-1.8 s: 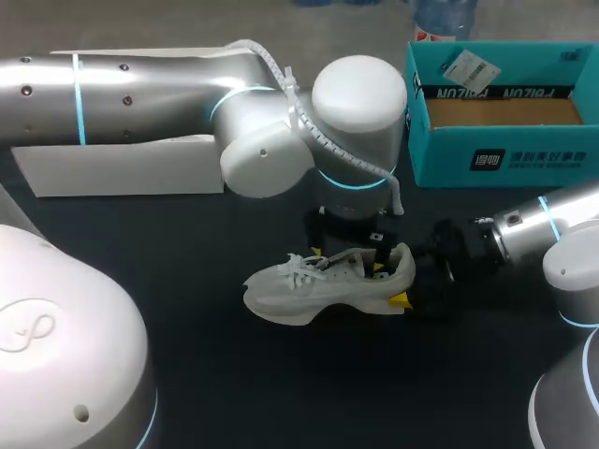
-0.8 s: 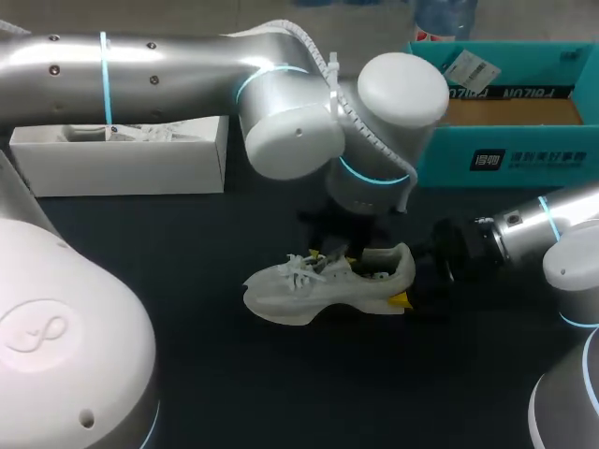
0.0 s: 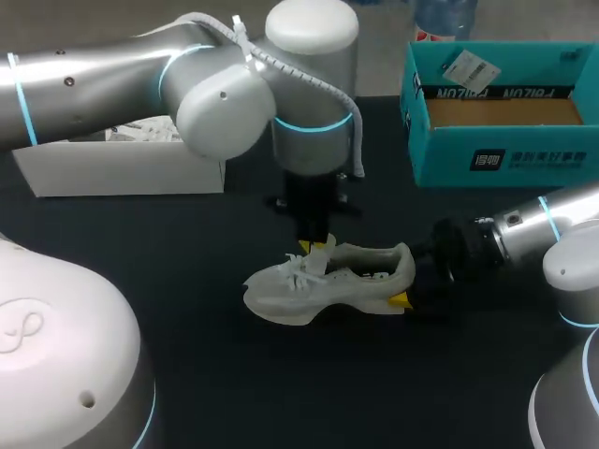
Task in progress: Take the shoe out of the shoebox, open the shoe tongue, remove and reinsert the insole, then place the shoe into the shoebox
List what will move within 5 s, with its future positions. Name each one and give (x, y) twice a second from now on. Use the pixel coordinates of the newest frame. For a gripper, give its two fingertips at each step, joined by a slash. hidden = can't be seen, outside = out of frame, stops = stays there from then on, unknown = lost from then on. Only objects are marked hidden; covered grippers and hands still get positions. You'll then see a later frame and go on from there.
robot's left gripper: (311, 250)/(313, 250) (281, 245)/(284, 245) (262, 258)/(264, 258) (251, 262)/(279, 259) (235, 268)/(283, 262) (255, 235)/(303, 241) (274, 210)/(311, 232) (299, 206)/(314, 239) (331, 233)/(332, 240) (341, 241)/(341, 241) (366, 265)/(366, 266)

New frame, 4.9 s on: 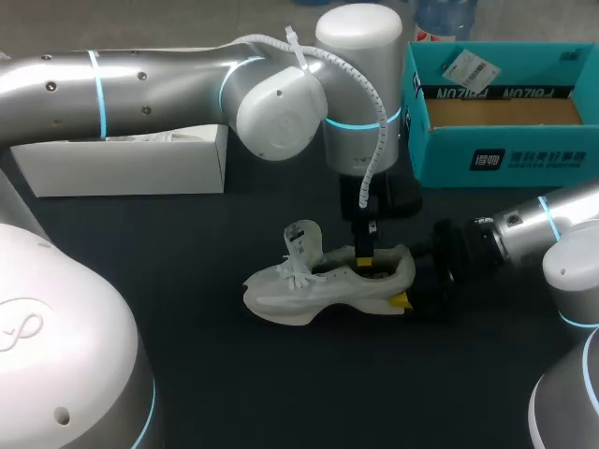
blue insole: (330, 286) (330, 286) hidden hidden hidden (331, 283) (334, 277) (336, 272) stops
robot's left gripper: (364, 264)/(364, 264) (359, 277)/(359, 277) (355, 290)/(355, 296) (355, 285)/(356, 298) (356, 289)/(356, 292) (353, 279)/(353, 280) (347, 264)/(347, 265) (358, 254)/(358, 255) (359, 253)/(360, 267) (365, 260)/(365, 275) (367, 267)/(368, 273)

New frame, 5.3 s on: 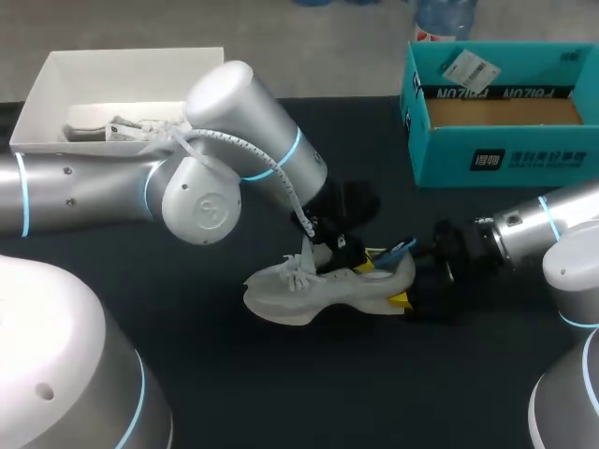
blue insole: (339, 271) (340, 268) (344, 270) (345, 271) (345, 269) (348, 264) (356, 246) (371, 233) (375, 230) (372, 221) (369, 210)
robot's left gripper: (368, 267)/(369, 269) (365, 260)/(365, 264) (368, 260)/(369, 270) (368, 265)/(369, 278) (373, 271)/(373, 273) (373, 254)/(373, 256) (366, 229)/(366, 230) (386, 213)/(386, 215) (387, 213)/(387, 214) (396, 202)/(396, 203) (377, 189)/(377, 189)

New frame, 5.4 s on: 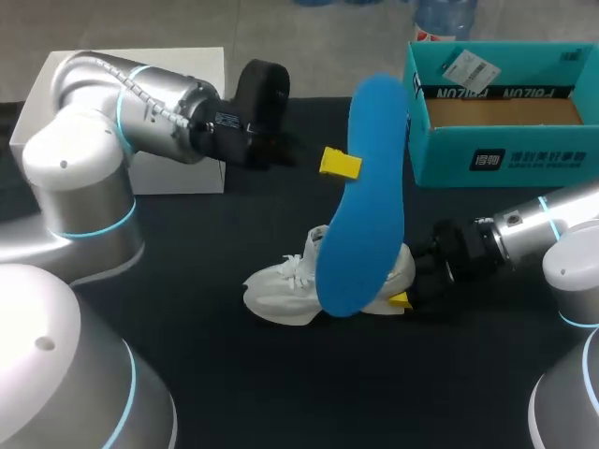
blue insole: (366, 201) (360, 199) (355, 194) stops
robot's left gripper: (360, 171)/(360, 171) (348, 163)/(347, 163) (340, 164)/(339, 164) stops
robot's right gripper: (390, 303)/(385, 272) (390, 303)/(385, 272) (390, 303)/(385, 272) (390, 305)/(385, 271) (391, 308)/(386, 272) (400, 304)/(395, 268) (407, 295)/(403, 260) (403, 288)/(404, 254) (408, 277)/(410, 244) (402, 278)/(406, 243) (399, 280)/(403, 244)

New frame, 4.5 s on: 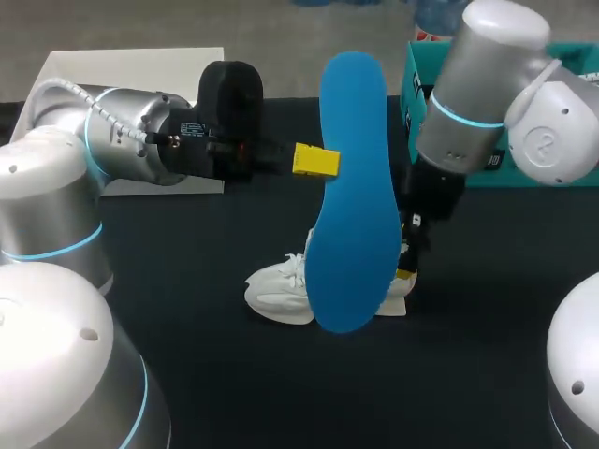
robot's right gripper: (402, 278)/(406, 243) (399, 280)/(403, 244) (398, 280)/(402, 244) (398, 280)/(402, 244) (389, 268)/(390, 231) (364, 264)/(365, 227) (357, 262)/(357, 244) (356, 274)/(356, 272) stops

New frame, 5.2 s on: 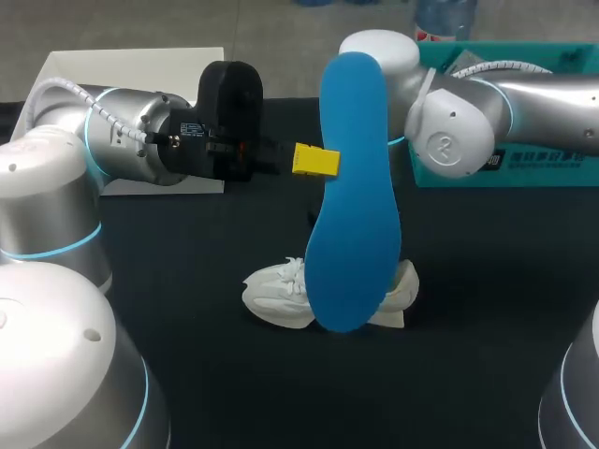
white sneaker: (331, 292) (331, 292) (331, 292) (333, 289) (336, 284) (340, 278) (343, 274) (347, 273) (352, 256) (345, 253) (339, 254)
robot's right gripper: (358, 273)/(358, 272) (358, 273)/(358, 272) (358, 273)/(358, 272) (358, 273)/(358, 272) (358, 273)/(358, 272) (366, 270)/(366, 269) (377, 269)/(377, 268) (380, 269)/(381, 268) (377, 263)/(379, 263) (360, 264)/(362, 264) (349, 273)/(351, 273)

